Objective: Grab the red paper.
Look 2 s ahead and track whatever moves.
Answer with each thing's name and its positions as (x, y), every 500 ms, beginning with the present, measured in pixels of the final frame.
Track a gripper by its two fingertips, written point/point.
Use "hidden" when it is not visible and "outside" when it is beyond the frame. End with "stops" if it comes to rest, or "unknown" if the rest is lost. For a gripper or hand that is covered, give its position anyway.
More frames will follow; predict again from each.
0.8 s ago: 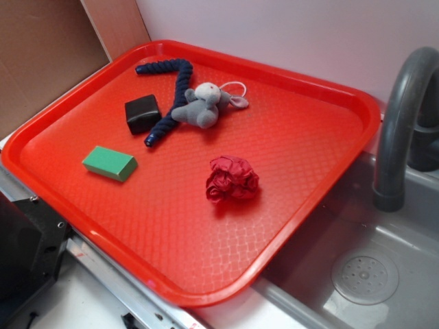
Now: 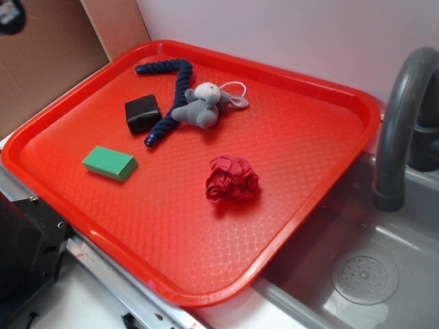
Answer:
robot's right gripper: outside/(20, 26) (81, 84)/(142, 69) (176, 144)/(237, 135) (212, 178)/(272, 176) (224, 189)/(281, 189)

